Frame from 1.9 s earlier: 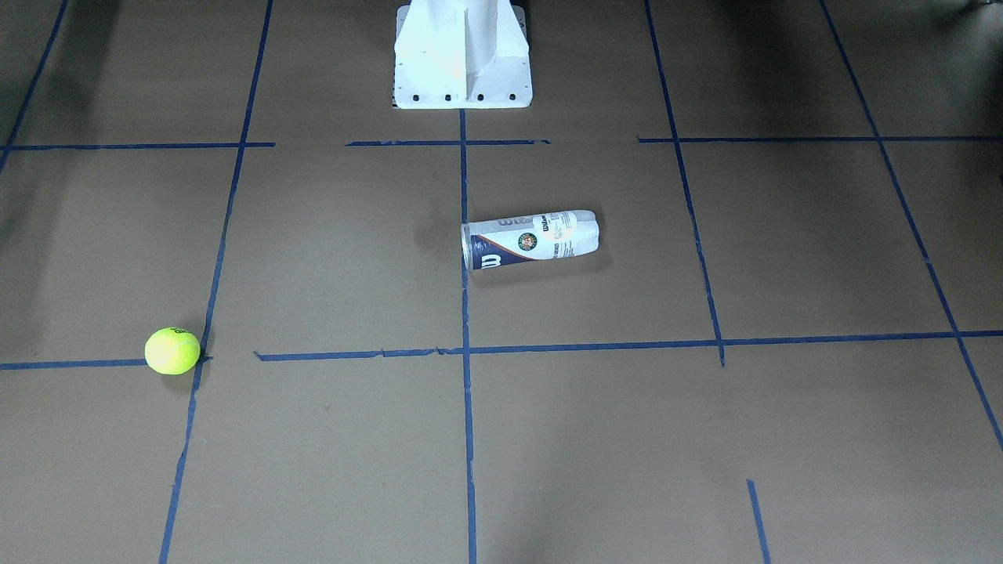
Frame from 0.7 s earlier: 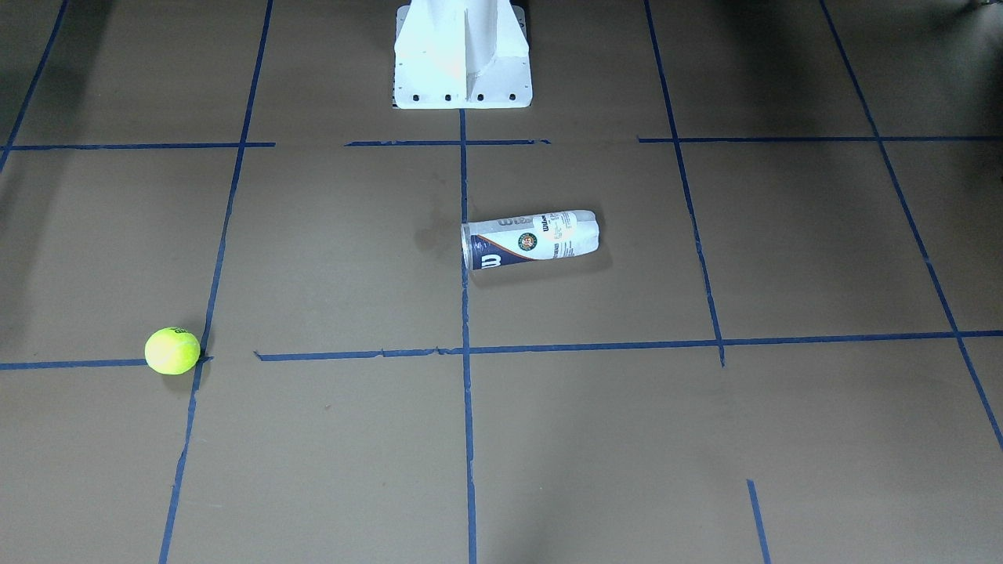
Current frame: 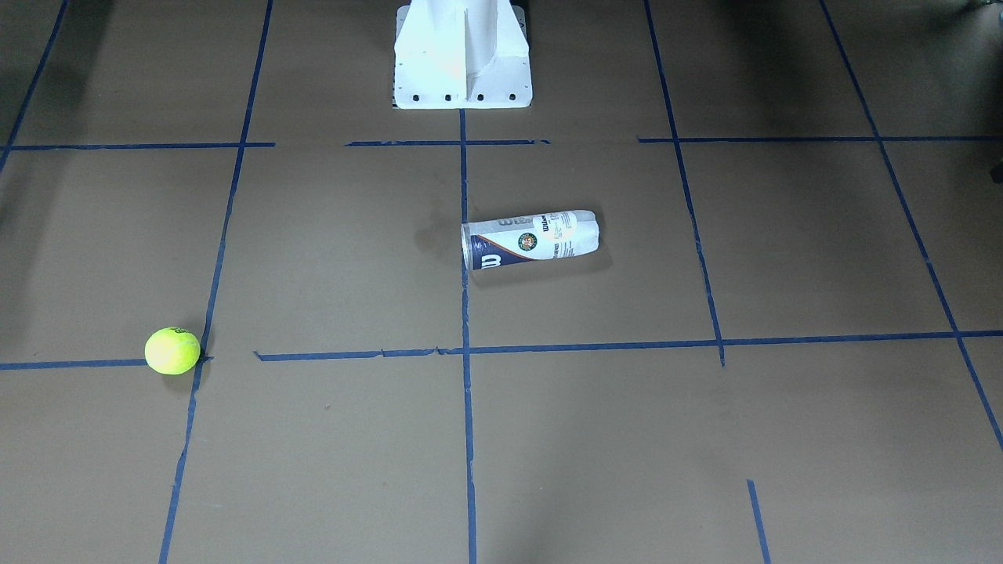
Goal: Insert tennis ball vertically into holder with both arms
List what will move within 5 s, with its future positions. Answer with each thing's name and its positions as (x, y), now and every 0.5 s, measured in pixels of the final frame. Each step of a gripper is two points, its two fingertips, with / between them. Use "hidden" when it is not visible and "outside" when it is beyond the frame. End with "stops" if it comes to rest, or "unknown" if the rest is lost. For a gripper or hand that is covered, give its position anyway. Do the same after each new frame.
robot's left gripper: outside/(999, 180) (986, 229)/(926, 205) (841, 271)/(785, 226) (650, 257)/(608, 205) (548, 239)/(514, 190) (508, 249)/(485, 206) (504, 258)/(488, 214) (490, 245)/(475, 202) (484, 257)/(472, 215) (492, 264)/(480, 223) (490, 263)/(478, 223)

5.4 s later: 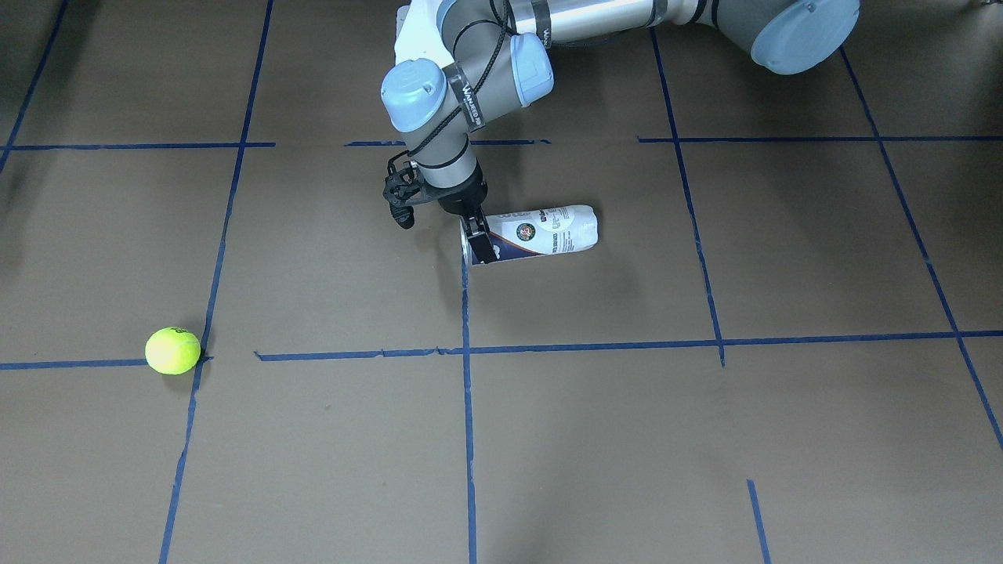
tennis ball can: (530, 233) (527, 231) (524, 229) (507, 223) (482, 213) (457, 204) (451, 203) stops
yellow tennis ball: (172, 351) (172, 351) (172, 351) (172, 351) (172, 351) (172, 351) (172, 351) (172, 351) (172, 351) (172, 351) (194, 327)
robot's left gripper: (491, 263)/(479, 223) (493, 261)/(482, 224) (491, 259)/(483, 230) (473, 253)/(465, 226) (446, 233)/(435, 205) (433, 222)/(414, 192) (409, 199)/(391, 165) (415, 207)/(400, 172) (433, 210)/(419, 174) stops
robot's right gripper: outside outside outside outside outside outside outside (62, 337)/outside (166, 346)/(102, 346) (189, 348)/(126, 348) (197, 356)/(137, 356)

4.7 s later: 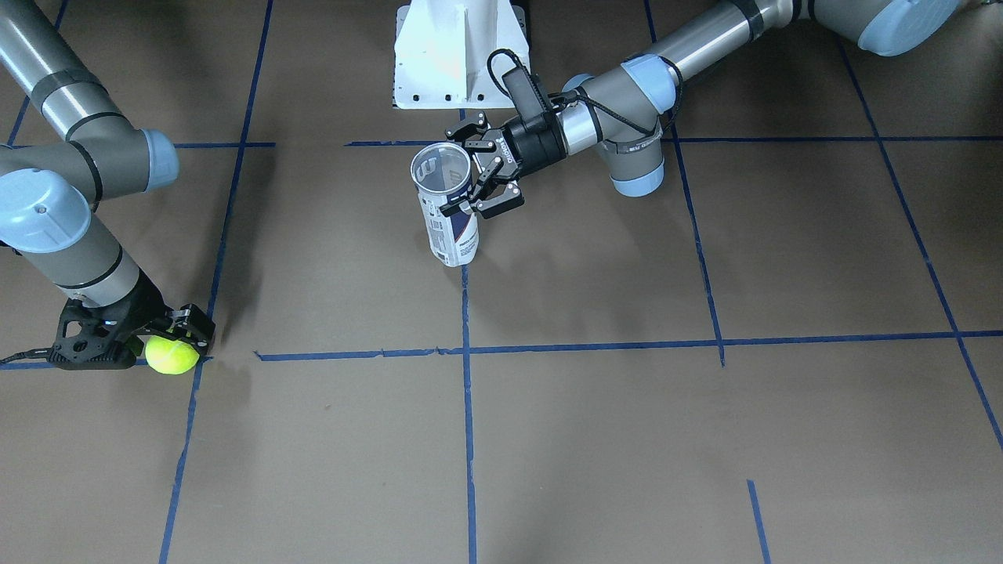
yellow tennis ball: (172, 351) (211, 309) (250, 267) (289, 225) (335, 195) (382, 165) (428, 135) (437, 164) (444, 196) (451, 229) (451, 232)
robot's right gripper: (194, 351)/(132, 351) (192, 361)/(146, 362) (221, 338)/(175, 339) (314, 234)/(266, 233) (394, 169)/(348, 171) (435, 149)/(390, 153) (456, 142)/(411, 146) (472, 148)/(427, 151) (472, 159)/(428, 161) (484, 153)/(421, 154) (463, 153)/(398, 154)

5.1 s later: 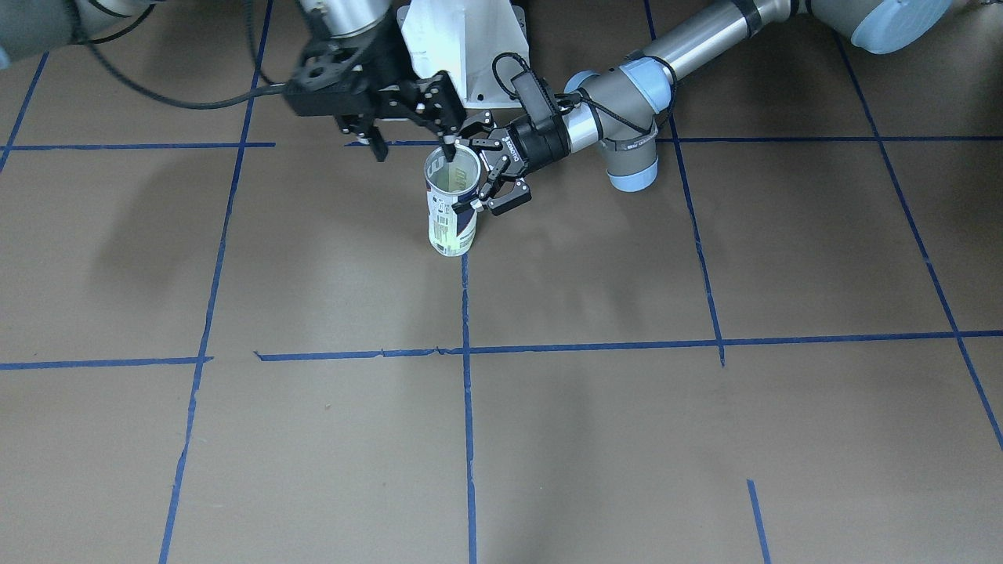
yellow Wilson tennis ball: hidden hidden hidden hidden hidden hidden hidden hidden hidden (81, 326) (331, 158)
robot's right gripper: (450, 156)/(385, 156) (226, 211)/(152, 212) outside outside outside outside outside outside outside (117, 293)/(62, 297) (367, 134)/(322, 138)

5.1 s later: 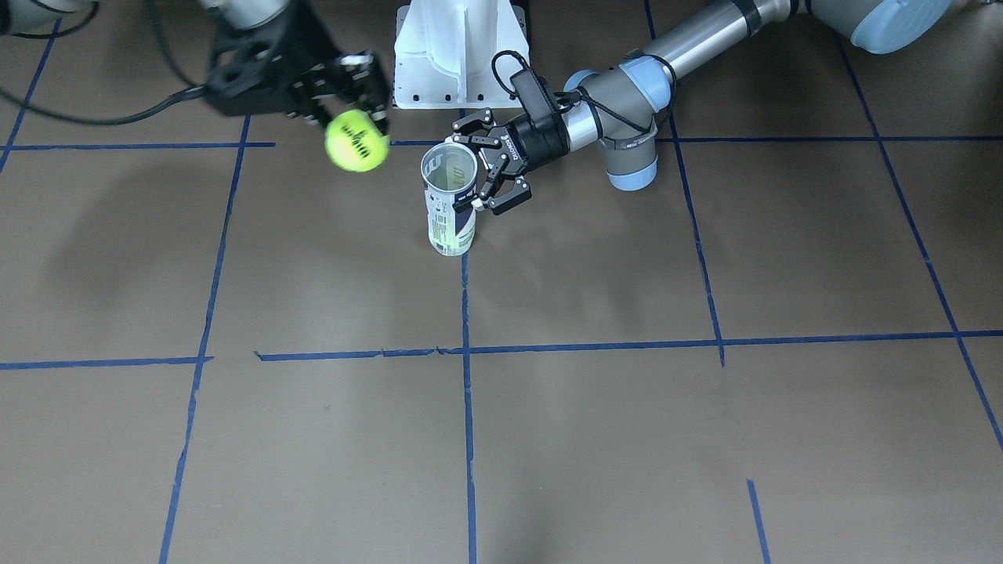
yellow Wilson tennis ball: (357, 141) (395, 140) (432, 140) (447, 169) (450, 202) stops
robot's left gripper: (450, 210)/(430, 166) (450, 210)/(430, 165) (450, 209)/(430, 165) (451, 210)/(430, 164) (461, 217)/(438, 168) (507, 222)/(481, 174) (519, 209)/(491, 160) (570, 224)/(535, 176) (695, 299)/(641, 254) (846, 347)/(778, 314) outside/(930, 327)
robot's right gripper: (384, 127)/(340, 130) (465, 117)/(421, 118) (471, 126)/(427, 127) (479, 131)/(415, 131) (463, 139)/(398, 138) (392, 163)/(325, 159) (369, 172)/(302, 166) (235, 224)/(162, 217) (1, 279)/outside outside outside

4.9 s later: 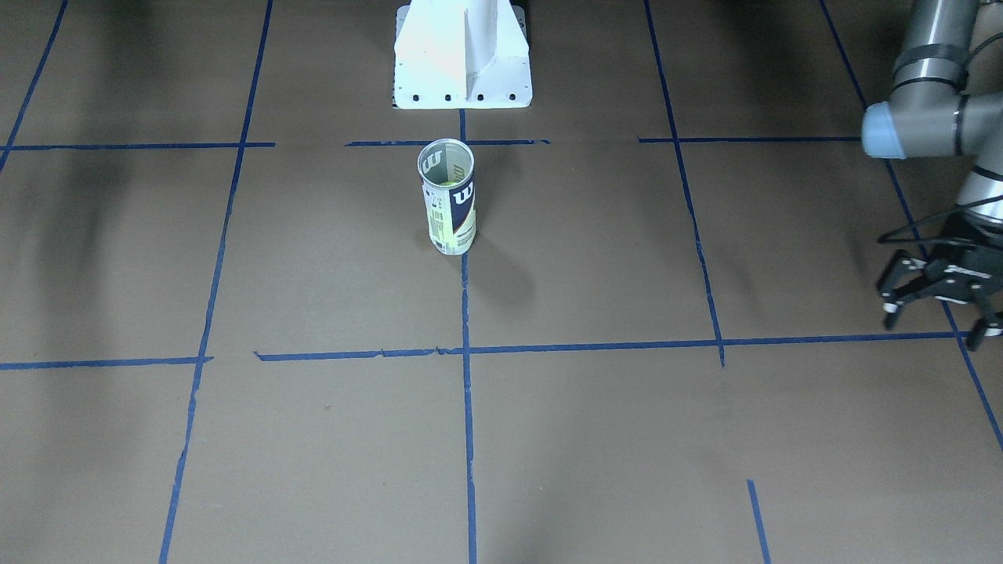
robot's left gripper: (972, 350)/(896, 331) outside/(994, 274) outside outside outside outside outside outside outside outside outside

